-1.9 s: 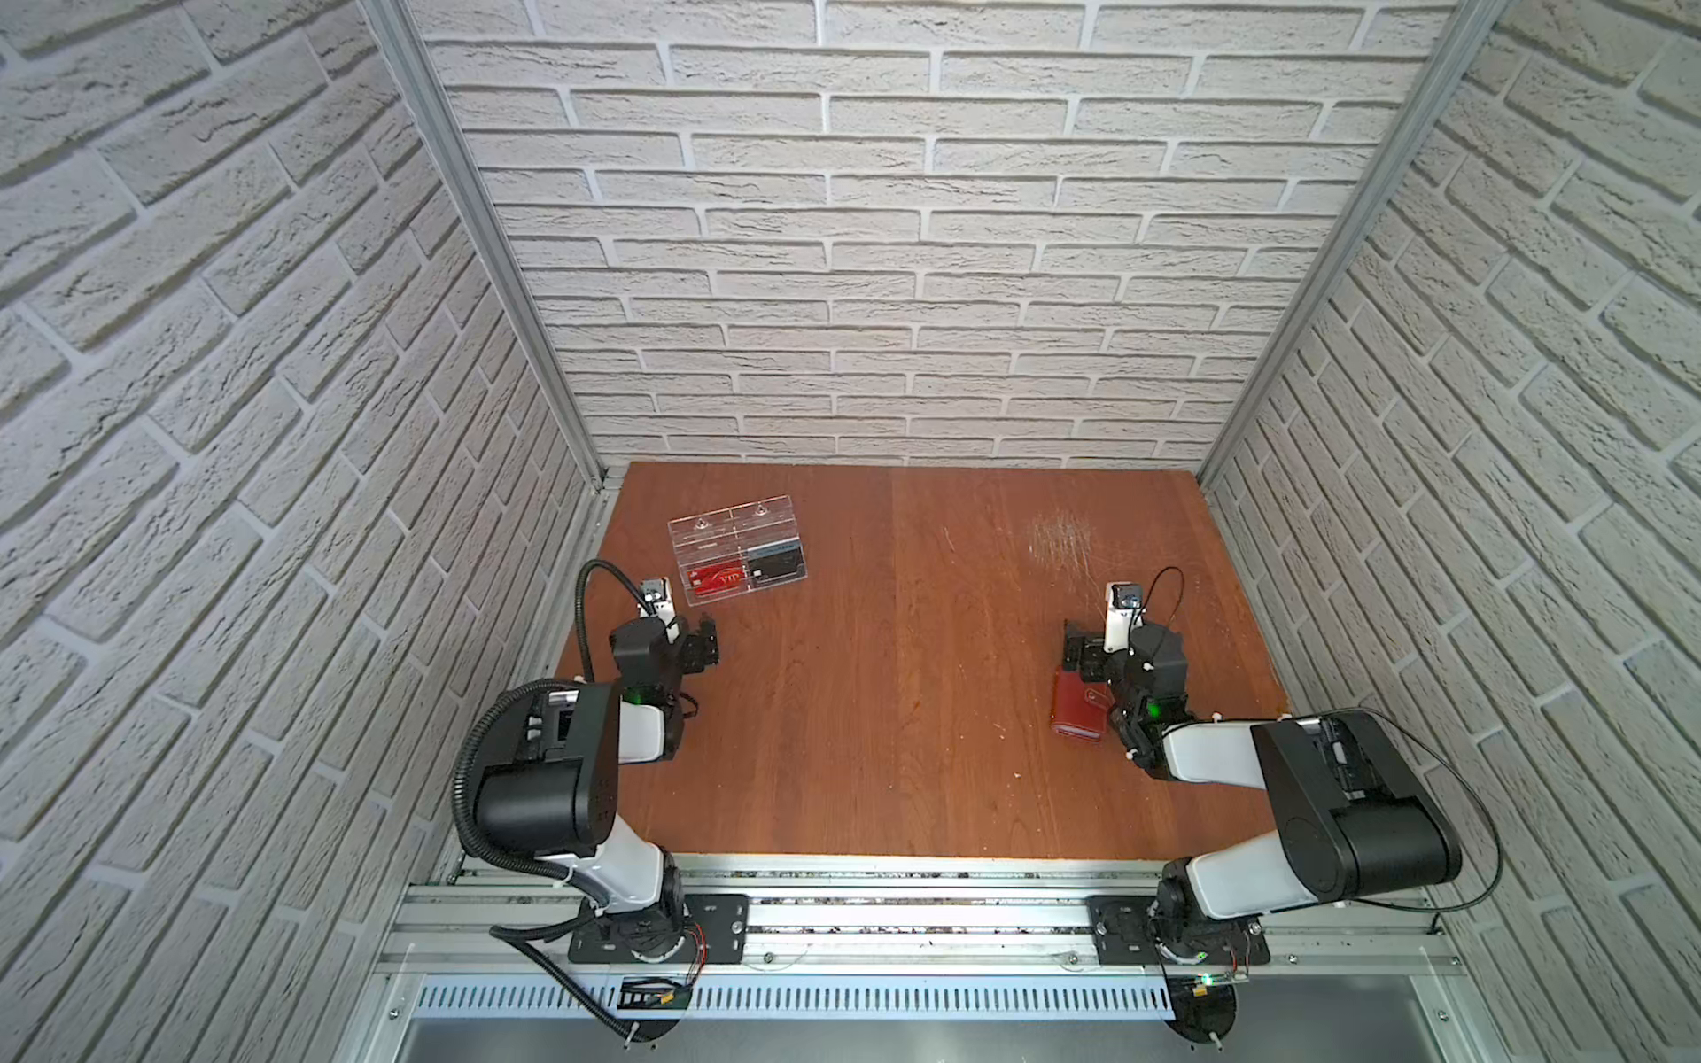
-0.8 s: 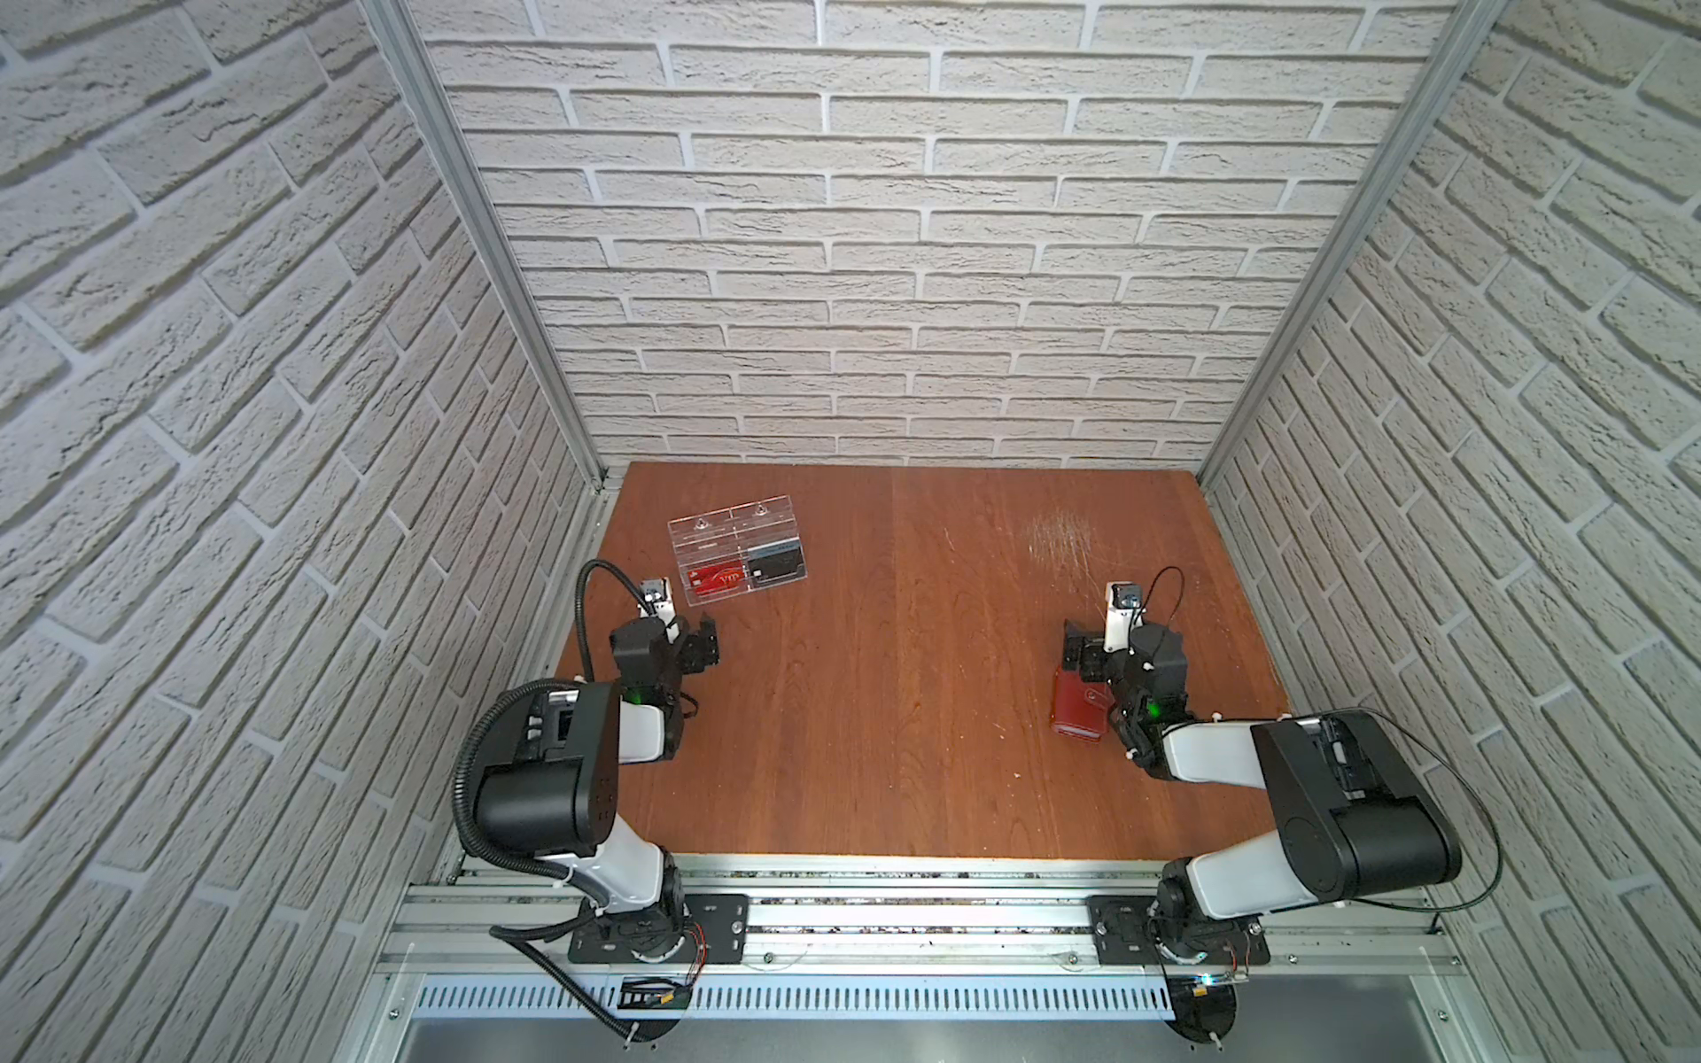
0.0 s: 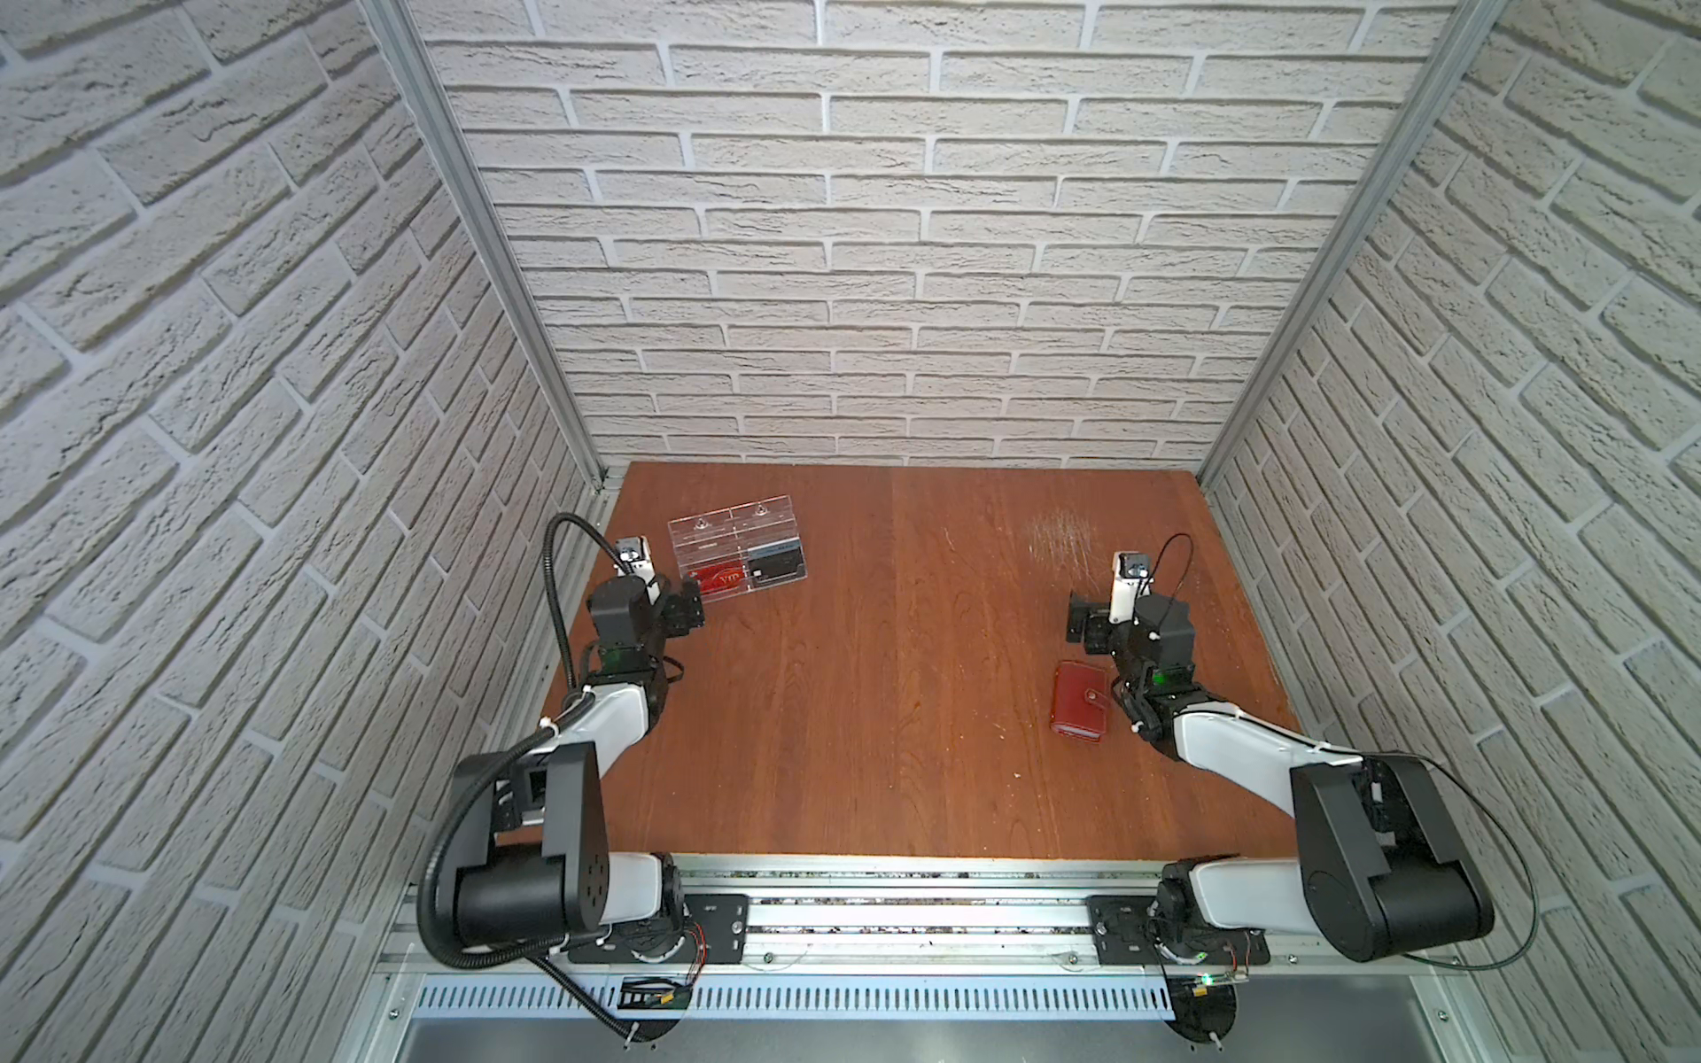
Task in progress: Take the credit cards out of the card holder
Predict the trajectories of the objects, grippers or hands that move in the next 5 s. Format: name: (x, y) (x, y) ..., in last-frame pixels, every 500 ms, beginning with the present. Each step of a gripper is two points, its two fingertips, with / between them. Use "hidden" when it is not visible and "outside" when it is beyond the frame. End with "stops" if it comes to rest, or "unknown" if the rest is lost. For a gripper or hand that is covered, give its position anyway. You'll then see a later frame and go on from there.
clear acrylic card stand: (736, 547) (736, 547) (736, 547) (736, 547) (741, 547) (764, 551) (796, 566) (832, 587) (848, 603) stops
robot's left gripper: (617, 589)/(683, 579) (596, 569)/(657, 539) (640, 560)/(680, 520) (663, 538)/(693, 498) (678, 537)/(705, 497) (705, 534)/(734, 497) (740, 547)/(772, 512) (773, 569)/(807, 534) (789, 582)/(823, 547) (776, 581)/(816, 547) (775, 619)/(815, 584)
robot's right gripper: (1073, 595)/(1138, 595) (1060, 529)/(1125, 536) (890, 545)/(941, 535) (821, 543)/(865, 537) (784, 522)/(824, 518) (782, 516)/(821, 515) (815, 547)/(856, 548) (846, 566)/(891, 566) (864, 589)/(911, 586) (883, 586)/(932, 577) (904, 628)/(955, 616)

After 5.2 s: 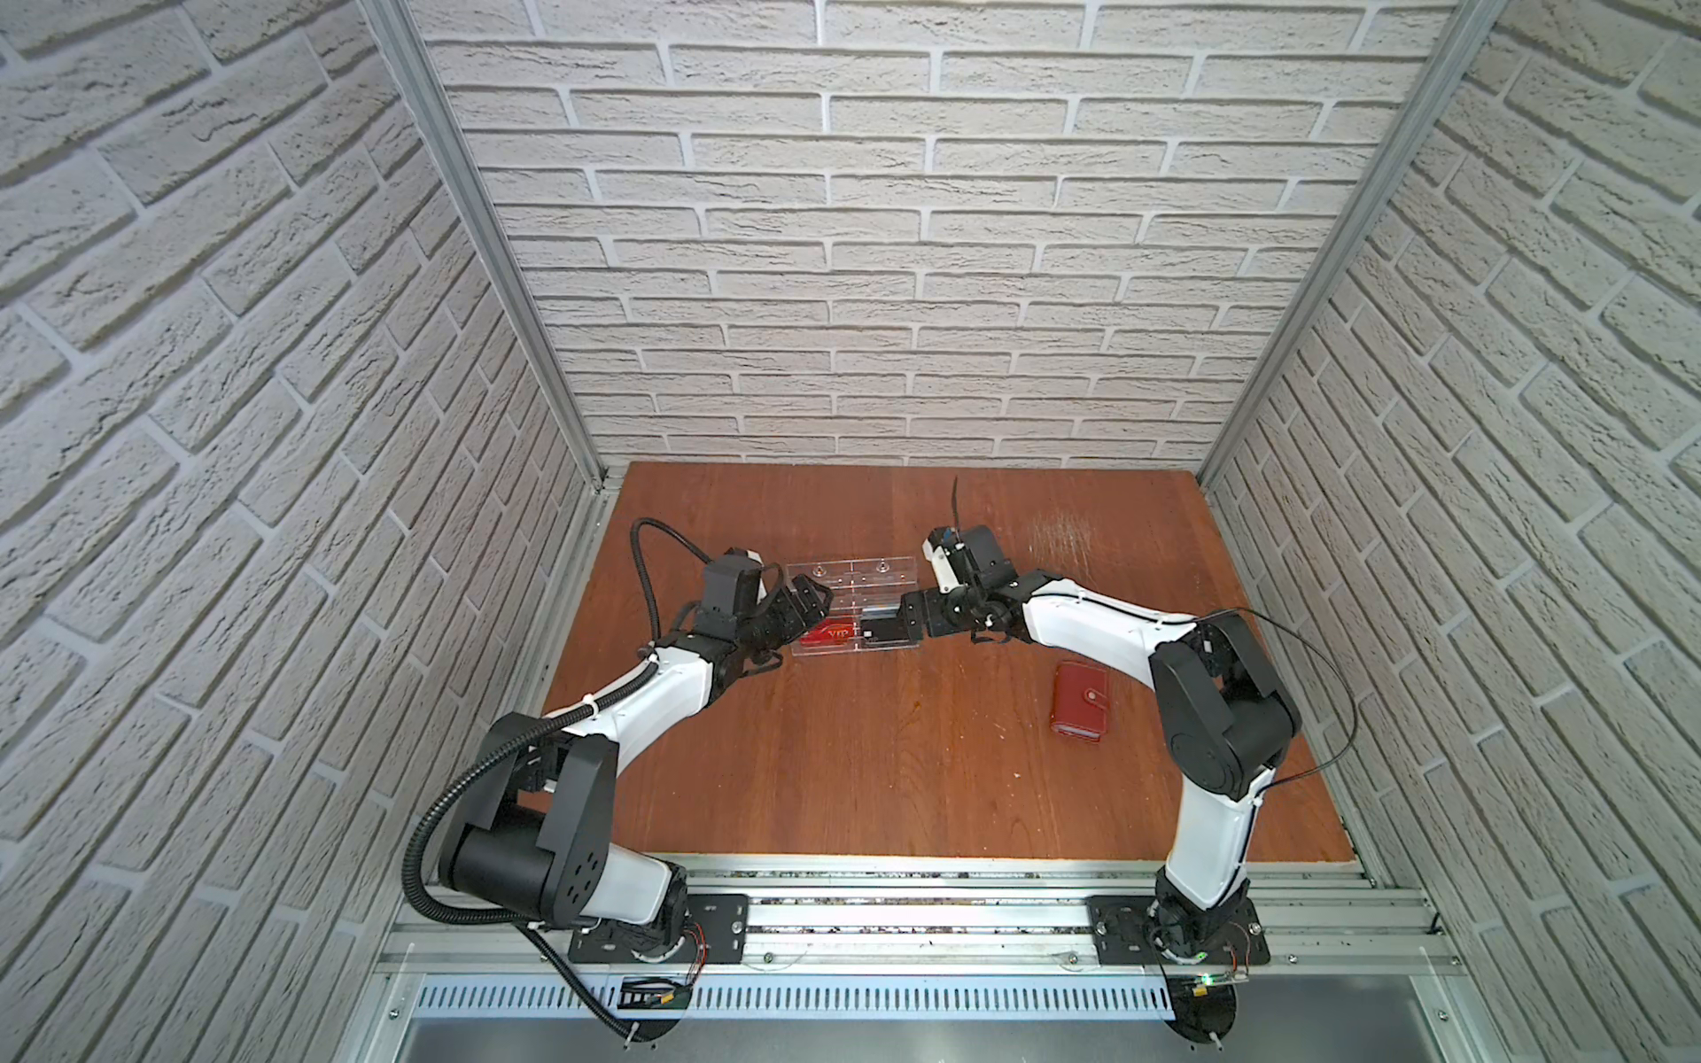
red card holder wallet: (1079, 699) (1079, 699) (1079, 699) (1079, 699) (1079, 699) (1079, 699) (1077, 697) (1056, 692) (1021, 685) (987, 678) (972, 675)
robot's left gripper: (785, 626)/(828, 593) (794, 633)/(837, 601) (798, 636)/(842, 606) (805, 634)/(849, 606) (870, 632)/(920, 615) (954, 647)/(1008, 641) (953, 668)/(1009, 662) (937, 674)/(993, 669) (926, 678)/(982, 669) (901, 691)/(956, 676) (906, 686)/(960, 669)
robot's right gripper: (899, 617)/(952, 607) (891, 600)/(945, 595) (886, 589)/(940, 586) (888, 586)/(942, 584) (994, 612)/(1060, 618) (1079, 695)/(1140, 725) (1066, 690)/(1110, 721) (1044, 669)/(1079, 693) (979, 657)/(1011, 670) (972, 676)/(1007, 689) (984, 680)/(1011, 691)

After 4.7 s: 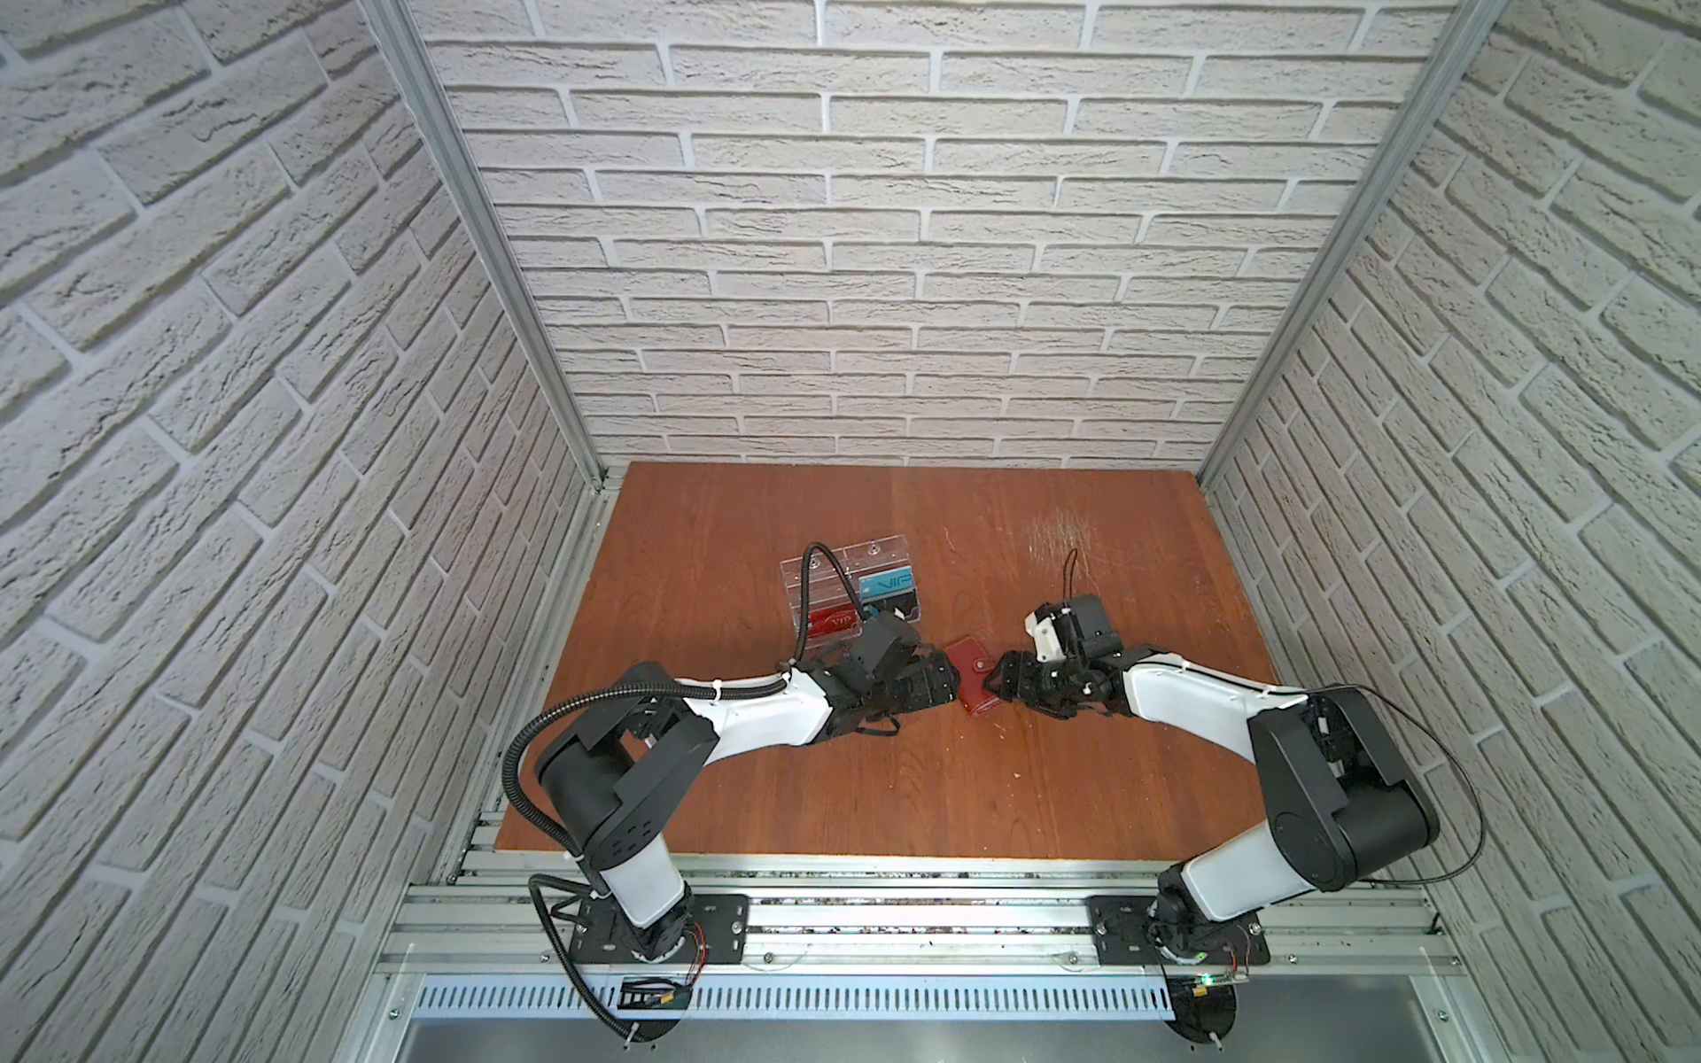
red card holder wallet: (973, 675) (971, 675) (970, 674) (966, 671) (957, 663) (949, 656) (946, 650) (946, 646) (946, 646) (959, 663) (954, 676)
robot's left gripper: (902, 690)/(956, 674) (906, 686)/(958, 668) (910, 688)/(956, 669) (922, 685)/(961, 668) (935, 678)/(966, 663) (933, 677)/(954, 666) (933, 668)/(950, 658) (933, 663)/(948, 654) (933, 662)/(943, 657) (941, 672)/(950, 668) (940, 687)/(949, 683)
robot's right gripper: (986, 685)/(1020, 698) (978, 679)/(1002, 689) (984, 693)/(1008, 702) (985, 689)/(1004, 697) (976, 684)/(989, 690) (966, 676)/(975, 681) (962, 669)/(971, 675) (959, 665)/(966, 670) (957, 665)/(964, 670) (961, 670)/(977, 679) (987, 657)/(1020, 670)

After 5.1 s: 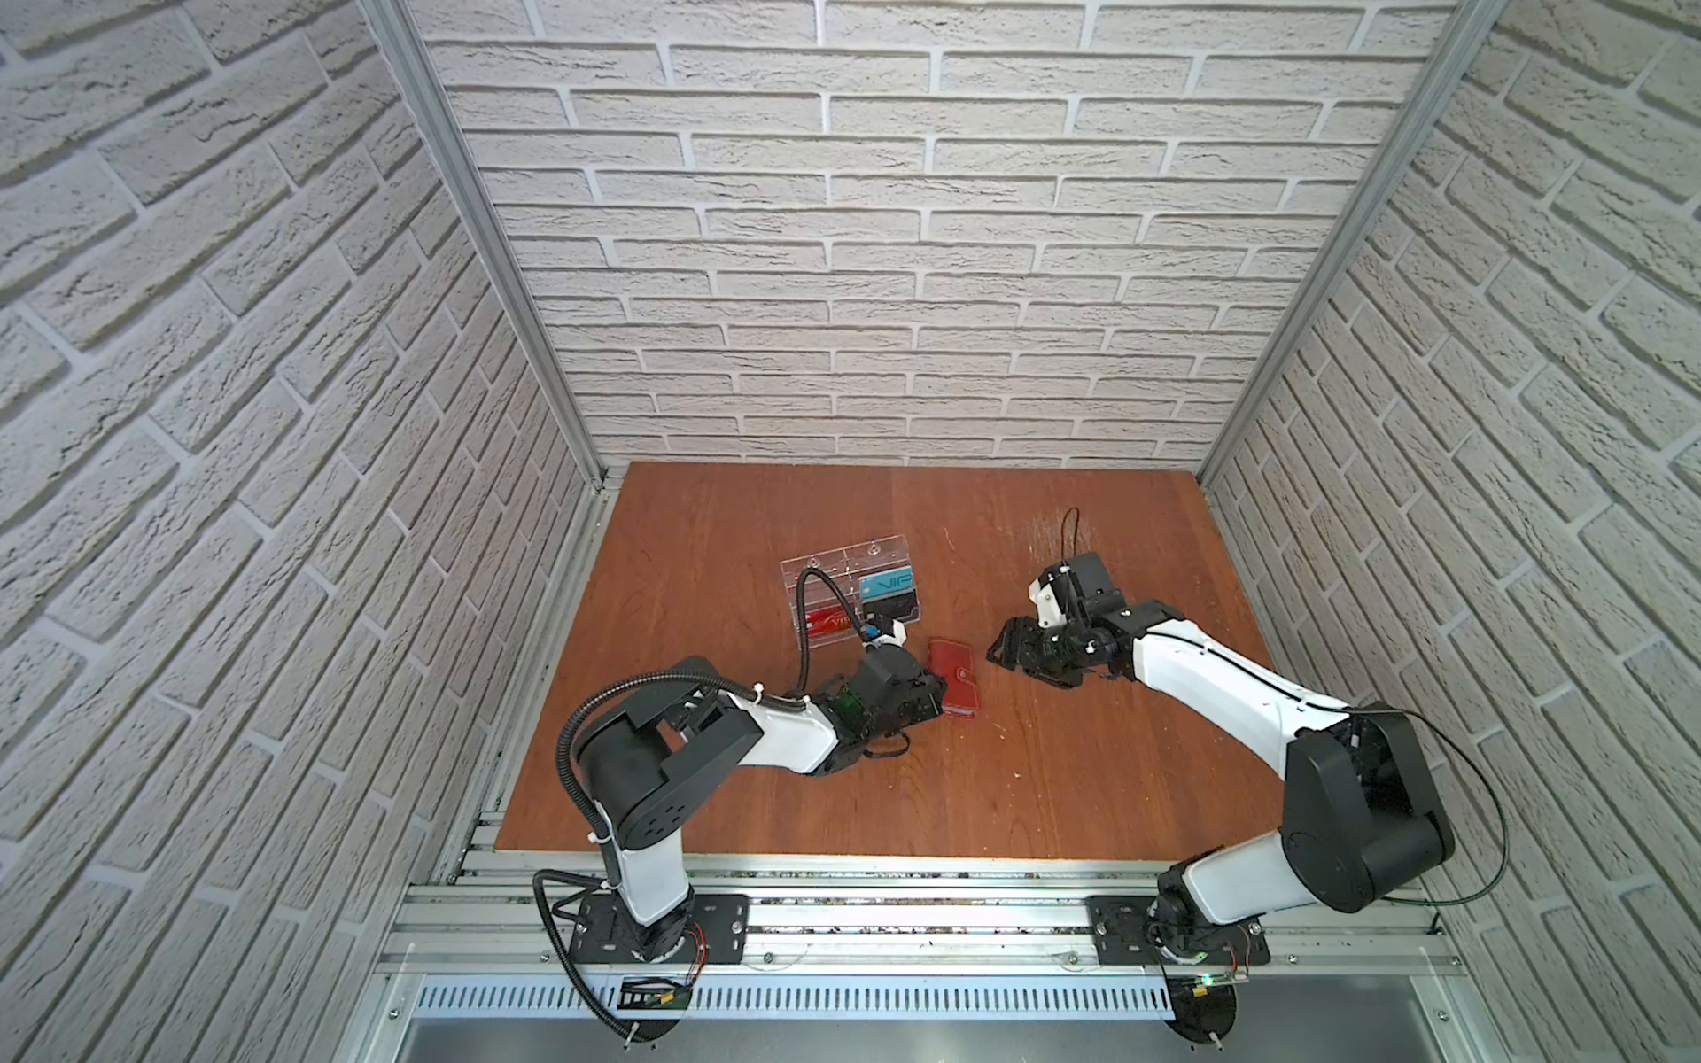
robot's left gripper: (936, 686)/(945, 683) (927, 684)/(936, 681) (923, 684)/(932, 681) (920, 686)/(929, 683) (915, 687)/(924, 684) (908, 687)/(917, 684) (911, 690)/(920, 686) (934, 687)/(941, 684) (911, 697)/(944, 686) (891, 693)/(947, 677) (878, 704)/(935, 689)
robot's right gripper: (988, 656)/(1022, 668) (953, 664)/(986, 673) (939, 672)/(963, 680) (944, 673)/(951, 675) (946, 674)/(948, 674) (968, 686)/(970, 686) (988, 684)/(989, 684) (1015, 686)/(1017, 687) (1018, 682)/(1021, 683) (1012, 682)/(1028, 687) (1000, 690)/(1031, 700)

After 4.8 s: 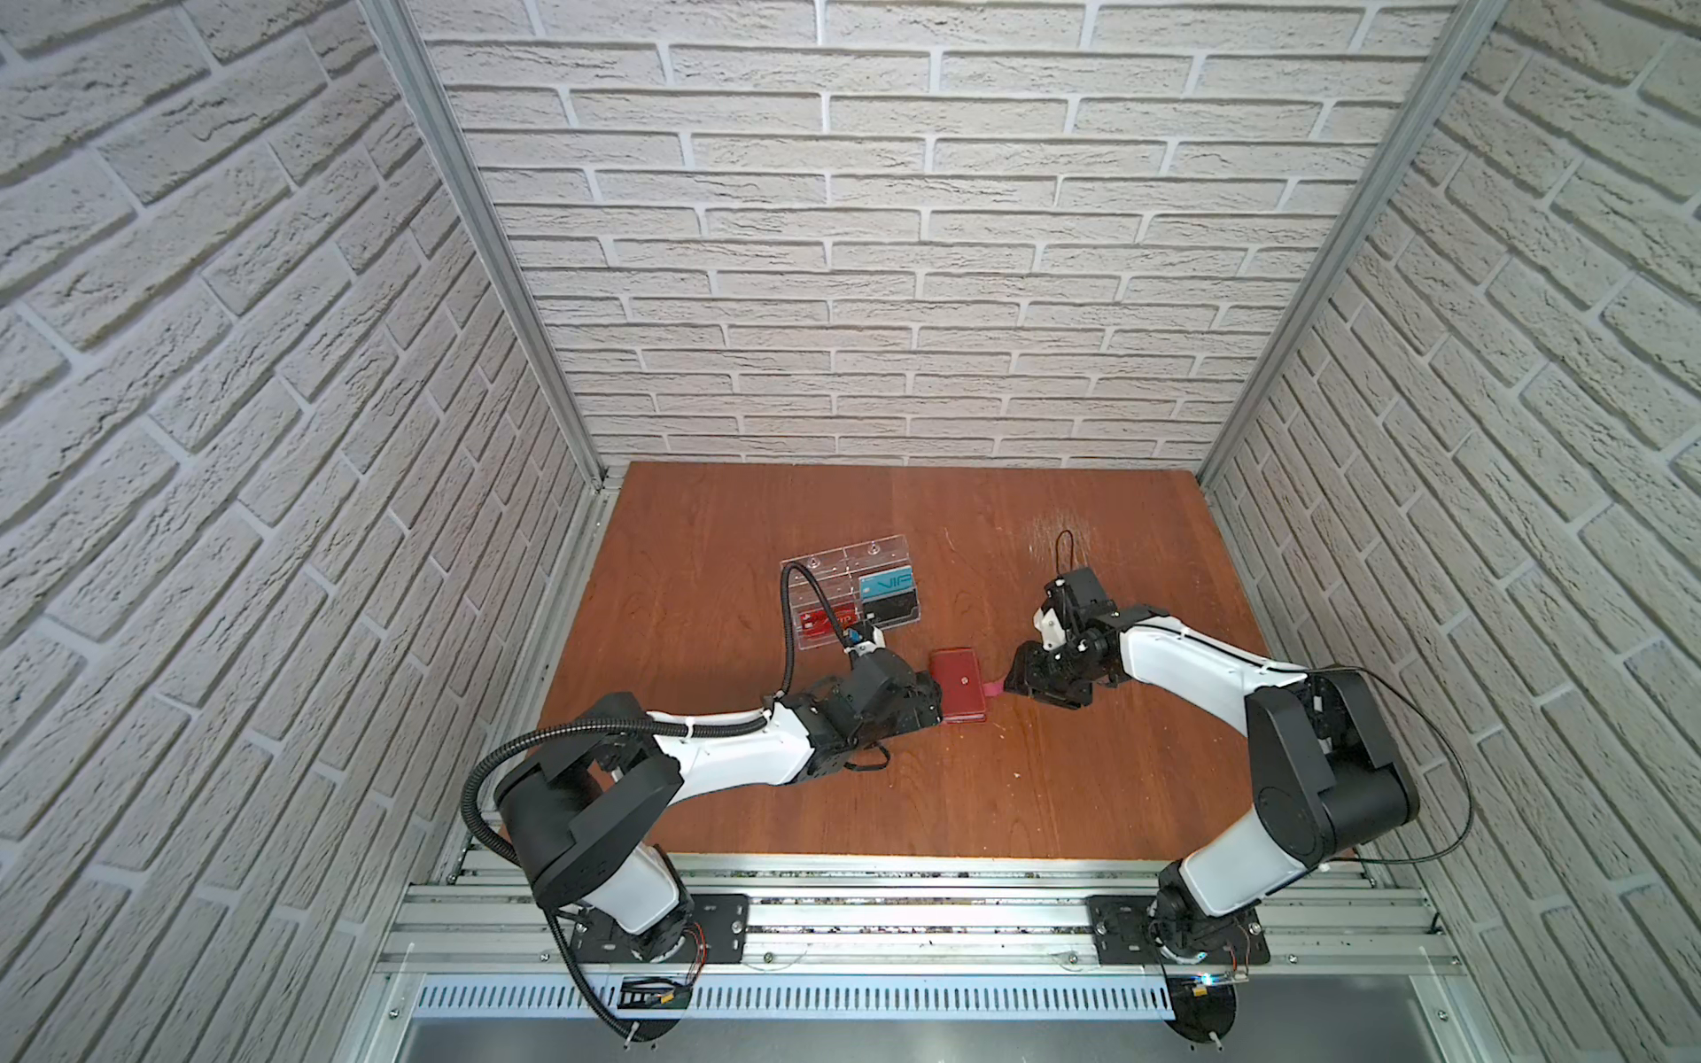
robot's right gripper: (1006, 687)/(1034, 697) (990, 692)/(1020, 701) (983, 689)/(990, 692) (970, 680)/(972, 680) (959, 673)/(960, 673) (957, 672)/(959, 673) (955, 672)/(957, 672) (955, 671)/(957, 672) (957, 672)/(959, 672) (957, 674)/(961, 674) (951, 675)/(978, 679)

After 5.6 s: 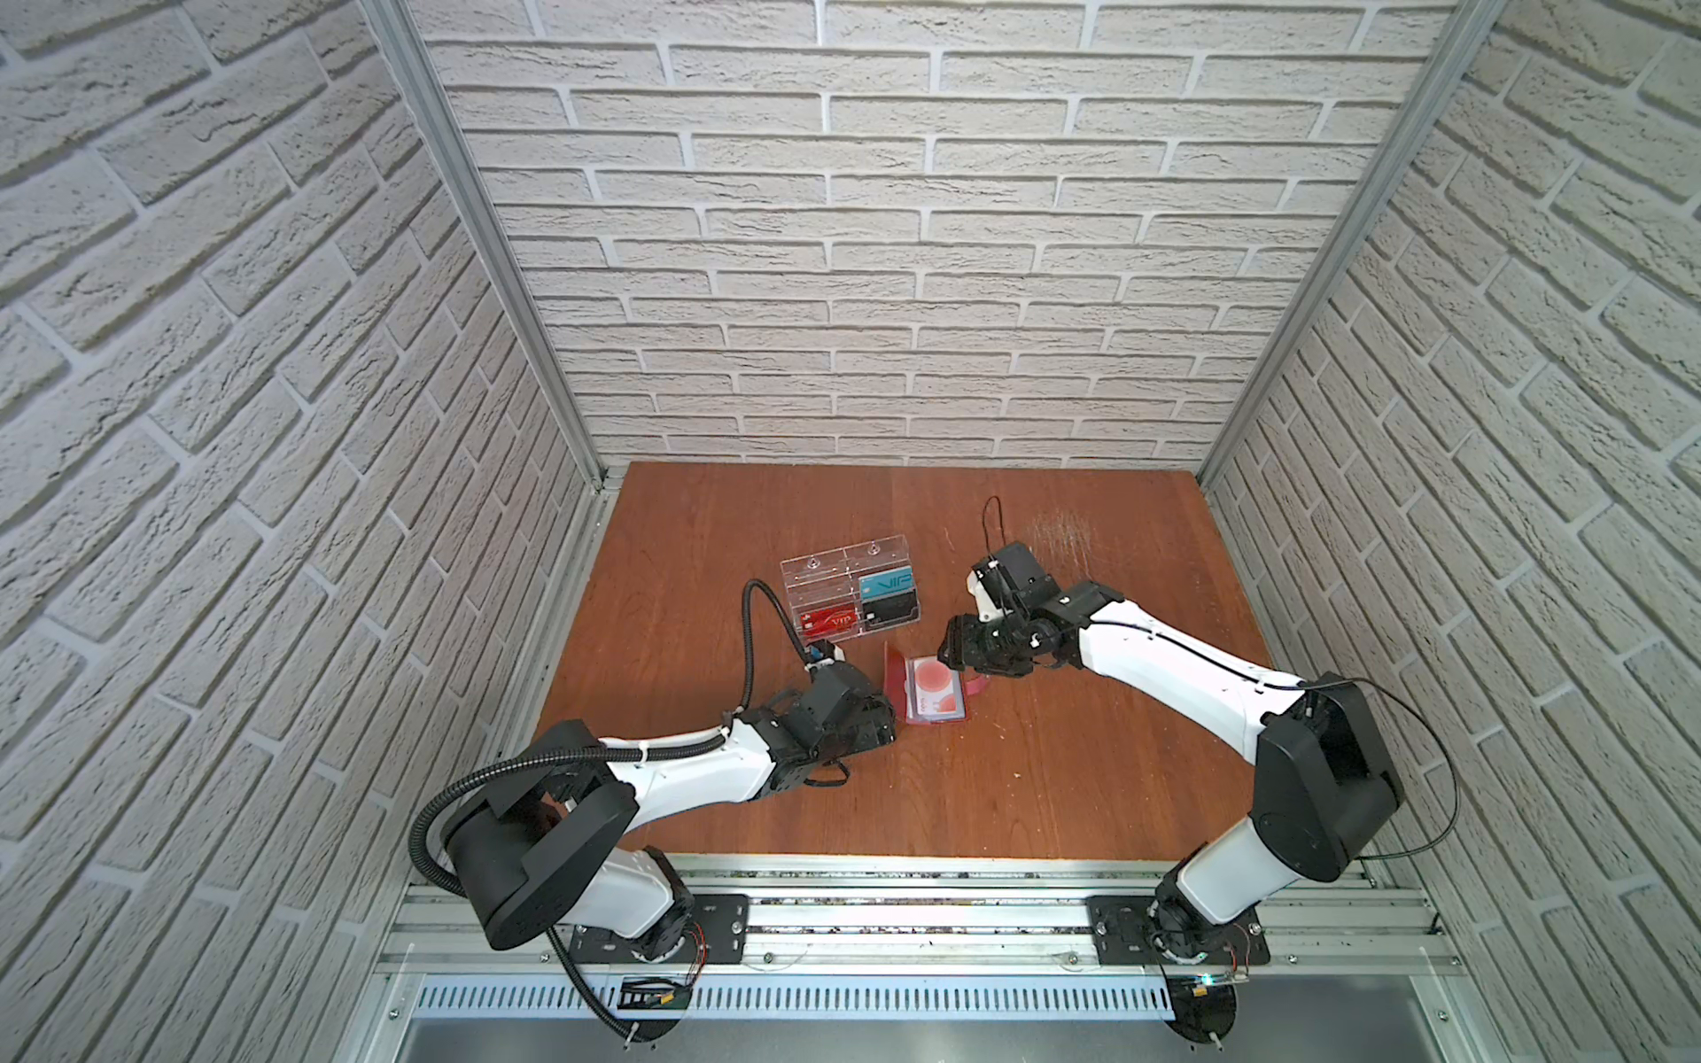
robot's left gripper: (843, 724)/(890, 709) (821, 721)/(870, 702) (851, 667)/(897, 641) (888, 642)/(915, 602) (909, 639)/(928, 595) (917, 643)/(933, 598) (909, 660)/(925, 614) (878, 661)/(894, 612) (848, 678)/(866, 627) stops
robot's right gripper: (940, 656)/(975, 661) (934, 679)/(963, 682) (938, 686)/(959, 688) (936, 685)/(956, 688) (936, 685)/(955, 689) (937, 685)/(955, 689) (939, 686)/(957, 689) (944, 681)/(966, 685) (933, 672)/(957, 675) (880, 699)/(898, 700) (875, 695)/(890, 697)

